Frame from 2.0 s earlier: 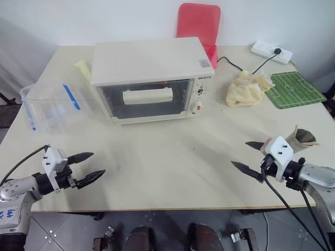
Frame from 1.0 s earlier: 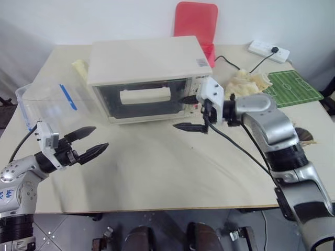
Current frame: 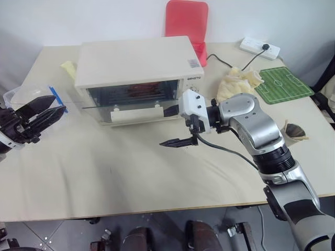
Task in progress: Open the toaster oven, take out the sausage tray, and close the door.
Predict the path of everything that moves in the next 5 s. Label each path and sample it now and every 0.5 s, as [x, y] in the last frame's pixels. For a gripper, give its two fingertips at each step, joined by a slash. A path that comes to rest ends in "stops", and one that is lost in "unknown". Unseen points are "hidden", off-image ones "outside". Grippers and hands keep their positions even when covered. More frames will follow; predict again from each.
glass toaster oven door: [137, 112] [138, 119] [146, 125] [145, 137] [144, 140] [140, 141] stops
metal baking tray: [136, 94] [136, 94] [144, 92] [140, 93] [139, 92] [135, 93] [133, 94] [133, 94] [132, 98] [133, 104] [135, 110]
red sausage: [143, 85] [143, 85] [152, 83] [148, 83] [147, 83] [142, 83] [141, 83] [141, 83] [140, 87] [141, 93] [143, 99]
left gripper: [56, 97]/[66, 107] [87, 102]/[91, 104] [108, 119]/[110, 121] [121, 141]/[123, 143] [117, 137]/[123, 144] [108, 125]/[118, 140] [91, 130]/[106, 143] [91, 133]/[106, 144] [93, 127]/[108, 139] [94, 121]/[108, 133] [94, 113]/[107, 125]
right gripper: [159, 112]/[159, 144] [159, 122]/[161, 153] [193, 143]/[195, 169] [203, 120]/[201, 146] [173, 107]/[172, 128] [142, 102]/[143, 115] [138, 99]/[139, 109] [139, 99]/[139, 104] [138, 106]/[139, 108] [140, 113]/[140, 115] [142, 119]/[143, 122]

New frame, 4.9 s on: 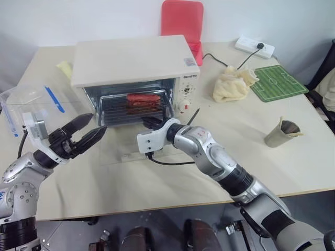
glass toaster oven door: [140, 141] [140, 141] [143, 141] [146, 140] stops
metal baking tray: [135, 108] [137, 115] [143, 120] [149, 124] [155, 129] [157, 134] [159, 139] [161, 144] [164, 152] [158, 155] [141, 153]
red sausage: [143, 98] [144, 104] [150, 107] [156, 111] [162, 114] [163, 118] [165, 123] [168, 128] [171, 136] [164, 140] [147, 137]
left gripper: [93, 114]/[107, 127] [97, 107]/[109, 119] [97, 115]/[108, 123] [98, 122]/[106, 126] [111, 132]/[116, 134] [130, 138]/[131, 142] [136, 142]/[136, 146] [139, 147]/[139, 150] [142, 154]/[141, 156] [136, 157]/[135, 159] [121, 159]/[120, 161]
right gripper: [141, 118]/[142, 121] [143, 125]/[145, 128] [151, 130]/[153, 133] [160, 134]/[161, 137] [167, 139]/[168, 142] [170, 144]/[171, 147] [171, 147]/[173, 153] [173, 150]/[176, 160] [174, 147]/[179, 171] [189, 141]/[191, 171] [213, 129]/[211, 150]

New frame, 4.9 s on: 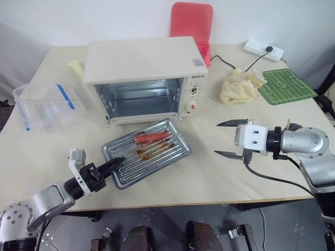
glass toaster oven door: [146, 140] [148, 140] [147, 139] [147, 139] [144, 122] [141, 106] [140, 99] [142, 98] [148, 98] [155, 97] [154, 97]
metal baking tray: [147, 153] [119, 153] [93, 154] [70, 169] [70, 173] [70, 176] [91, 168] [126, 157] [159, 157] [174, 160] [174, 158]
red sausage: [152, 138] [125, 134] [97, 136] [95, 169] [95, 171] [96, 172] [115, 166] [146, 161] [172, 166] [183, 173] [184, 171]
left gripper: [126, 158]/[125, 160] [102, 162]/[102, 164] [79, 167]/[80, 169] [57, 185]/[58, 187] [57, 189]/[59, 192] [58, 194]/[59, 196] [77, 182]/[78, 184] [109, 166]/[110, 168] [138, 158]/[138, 160] [153, 156]/[152, 158] [156, 145]/[152, 149]
right gripper: [217, 125]/[214, 151] [200, 144]/[200, 146] [188, 146]/[188, 148] [182, 146]/[182, 147] [178, 129]/[179, 131] [175, 113]/[176, 115] [177, 104]/[178, 106] [190, 113]/[191, 115] [207, 132]/[208, 136] [222, 132]/[218, 149] [227, 119]/[220, 145]

